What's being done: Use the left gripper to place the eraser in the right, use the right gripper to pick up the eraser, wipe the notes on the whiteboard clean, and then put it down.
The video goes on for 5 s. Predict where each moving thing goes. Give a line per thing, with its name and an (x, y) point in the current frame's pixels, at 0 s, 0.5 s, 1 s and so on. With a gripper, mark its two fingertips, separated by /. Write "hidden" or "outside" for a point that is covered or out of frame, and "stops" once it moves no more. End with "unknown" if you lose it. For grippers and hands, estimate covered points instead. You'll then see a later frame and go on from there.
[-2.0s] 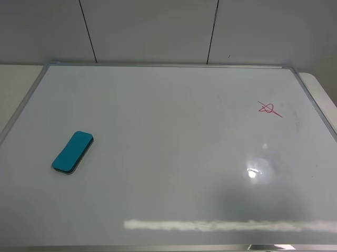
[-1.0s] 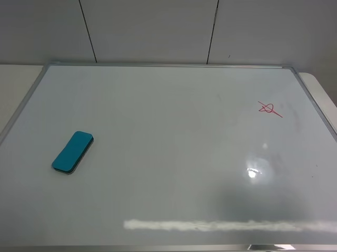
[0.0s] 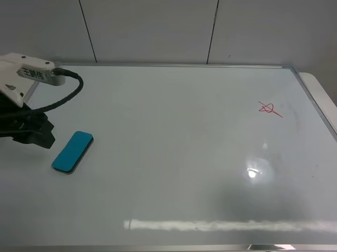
teal whiteboard eraser: (73, 152) (73, 152) (78, 151) (103, 145) (141, 148) (215, 158) (267, 158) (282, 157) stops
left gripper: (48, 148)/(51, 145) (60, 149)/(63, 147) (74, 154)/(78, 152) (98, 148)/(101, 146) (138, 153)/(142, 151) (213, 162)/(217, 160) (266, 161)/(269, 159) (286, 144)/(289, 142) (274, 83)/(278, 81) (194, 82)/(199, 78) outside

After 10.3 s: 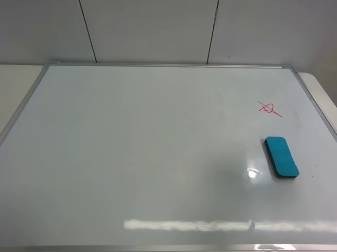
teal whiteboard eraser: (282, 157) (282, 157) (282, 157) (282, 157) (282, 157) (282, 157) (281, 159) (282, 155) (281, 129) (267, 116) (264, 107)
right gripper: outside (302, 133)/(336, 134) (292, 144)/(336, 145) (278, 154)/(327, 155) (266, 155)/(311, 155) (260, 158)/(301, 159) (267, 161)/(295, 162) (271, 158)/(295, 159) (270, 132)/(293, 134) (256, 119)/(277, 118) (254, 109)/(273, 108)

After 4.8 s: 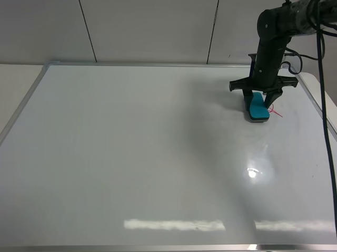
teal whiteboard eraser: (258, 107) (283, 107) (244, 105) (235, 105) (272, 116) (272, 115) (241, 104) (220, 102) (241, 139) (261, 177) (265, 180)
right gripper: (247, 109)/(266, 108) (273, 109)/(292, 109) (235, 108)/(253, 106) (226, 108)/(244, 106) (262, 117)/(281, 118) (262, 117)/(282, 119) (231, 107)/(252, 106) (210, 106)/(231, 104) (230, 142)/(253, 141) (249, 178)/(274, 178) (241, 177)/(280, 179)

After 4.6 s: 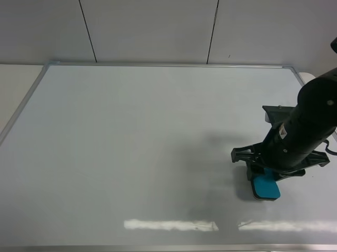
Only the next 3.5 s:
right gripper: (250, 179)/(275, 180) (237, 176)/(281, 178) (233, 143)/(280, 148) outside outside outside outside outside

